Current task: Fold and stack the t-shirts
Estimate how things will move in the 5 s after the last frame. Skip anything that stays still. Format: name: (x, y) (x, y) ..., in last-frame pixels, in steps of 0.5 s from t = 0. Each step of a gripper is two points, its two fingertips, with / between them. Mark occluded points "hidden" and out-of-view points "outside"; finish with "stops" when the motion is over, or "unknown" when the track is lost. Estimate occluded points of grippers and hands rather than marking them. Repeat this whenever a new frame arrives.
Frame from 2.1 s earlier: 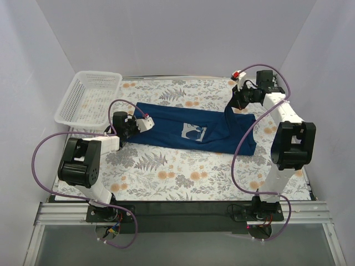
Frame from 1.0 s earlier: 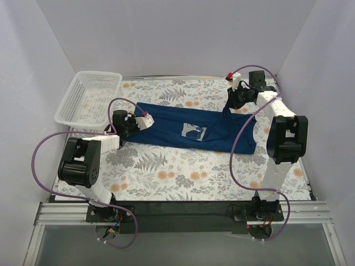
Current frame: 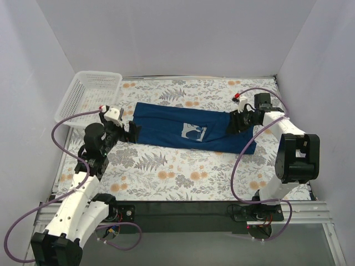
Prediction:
robot's left gripper: (122, 119)/(141, 125) (122, 129)/(141, 134) (122, 129)/(140, 134) (122, 130)/(141, 134) (122, 130)/(141, 135) (143, 131)/(156, 136) (193, 122)/(204, 123) (204, 120)/(213, 120) (211, 117)/(213, 117) (207, 117)/(208, 117) (202, 121)/(204, 121)
robot's right gripper: (225, 132)/(231, 129) (224, 133)/(231, 132) (224, 135)/(226, 135) (218, 118)/(219, 118) (204, 114)/(206, 114) (229, 114)/(234, 112) (235, 120)/(239, 119) (236, 121)/(240, 120) (237, 121)/(241, 120) (237, 122)/(241, 121) (236, 125)/(240, 123)

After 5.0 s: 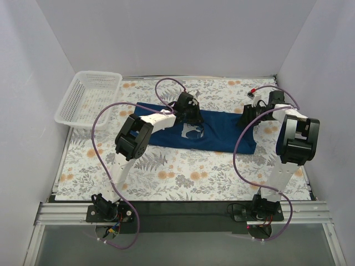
robot's left gripper: (202, 121)/(204, 121) (202, 121)/(204, 121) (203, 118)/(205, 118) (203, 117)/(204, 117) (200, 118)/(201, 118) (197, 117)/(203, 117) (177, 112)/(190, 113) (136, 144)/(150, 137) (130, 144)/(143, 135) (127, 146)/(137, 138) (129, 143)/(132, 140)
robot's right gripper: (235, 125)/(240, 124) (229, 118)/(233, 116) (227, 119)/(231, 118) (228, 120)/(229, 120) (229, 119)/(230, 119) (229, 117)/(231, 117) (245, 127)/(250, 124) (246, 147)/(251, 145) stops

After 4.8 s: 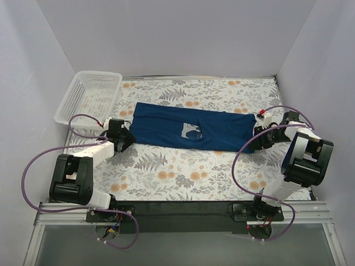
robot's left gripper: (127, 145)/(134, 139) (130, 142)/(132, 141) (129, 143)/(130, 142) (126, 144)/(130, 140) (131, 141)/(132, 139) (129, 144)/(130, 143) (127, 139)/(133, 133) (134, 138)/(141, 132) (133, 135)/(141, 129) (132, 116)/(142, 112) (129, 125)/(139, 122)
robot's right gripper: (248, 147)/(253, 146) (248, 148)/(252, 147) (250, 149)/(250, 149) (254, 149)/(254, 149) (254, 150)/(254, 149) (259, 151)/(260, 151) (259, 151)/(263, 150) (253, 138)/(256, 137) (256, 135)/(262, 132) (259, 120)/(266, 119) (251, 115)/(258, 114)

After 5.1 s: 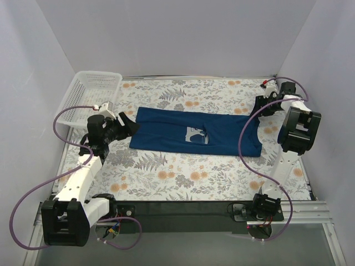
navy blue t-shirt: (197, 132) (200, 131) (204, 122) (204, 122) (204, 122) (204, 122) (204, 122) (204, 122) (204, 122) (204, 127) (201, 145)
robot's left gripper: (129, 128)/(139, 125) (129, 133)/(140, 130) (132, 130)/(142, 126) (141, 109)/(150, 108) (144, 111)/(153, 112) (140, 111)/(150, 113) (133, 104)/(148, 105) (112, 124)/(132, 122) (108, 128)/(128, 126) (107, 128)/(127, 126) (130, 130)/(146, 131)
robot's right gripper: (251, 115)/(257, 114) (254, 110)/(254, 110) (247, 89)/(252, 87) (243, 94)/(254, 87) (231, 133)/(238, 125) (229, 142)/(235, 135) (204, 164)/(201, 151) (170, 157)/(166, 148) (164, 149)/(163, 144) (170, 157)/(169, 156) (195, 191)/(189, 181)

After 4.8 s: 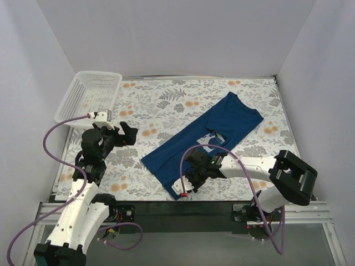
navy blue t-shirt: (201, 145) (201, 145) (201, 145) (201, 145) (201, 145) (194, 143) (183, 139) (176, 139) (176, 139) (182, 135) (192, 129)
robot's left gripper: (120, 128)/(137, 129) (153, 128)/(166, 128) (182, 125)/(193, 127) (192, 121)/(197, 122) (195, 122)/(197, 122) (193, 122)/(195, 122) (171, 117)/(172, 117) (156, 120)/(164, 119) (139, 103)/(154, 102) (133, 126)/(148, 126) (140, 136)/(153, 135)
robot's right gripper: (188, 186)/(186, 183) (205, 157)/(204, 145) (240, 137)/(248, 133) (241, 136)/(249, 133) (242, 136)/(250, 133) (243, 136)/(251, 133) (243, 138)/(251, 135) (229, 110)/(237, 111) (214, 102)/(221, 105) (218, 102)/(218, 103) (234, 89)/(238, 91)

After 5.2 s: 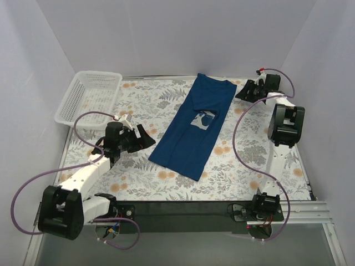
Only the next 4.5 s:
navy blue t-shirt: (195, 127) (195, 127) (194, 129) (191, 136) (191, 144) stops
robot's left gripper: (144, 145)/(155, 141) (152, 148)/(160, 147) (154, 156)/(156, 155) (155, 170)/(157, 170) (161, 184)/(163, 183) (154, 171)/(166, 168) (159, 150)/(169, 160) (157, 154)/(164, 168) (165, 167)/(168, 182) (170, 188)/(169, 201)
robot's right gripper: (236, 96)/(241, 98) (226, 133)/(231, 130) (227, 137)/(232, 132) (222, 151)/(225, 142) (211, 193)/(204, 180) (212, 200)/(206, 189) (211, 207)/(204, 197) (207, 201)/(203, 194) (207, 197)/(205, 195) (206, 193)/(205, 192)

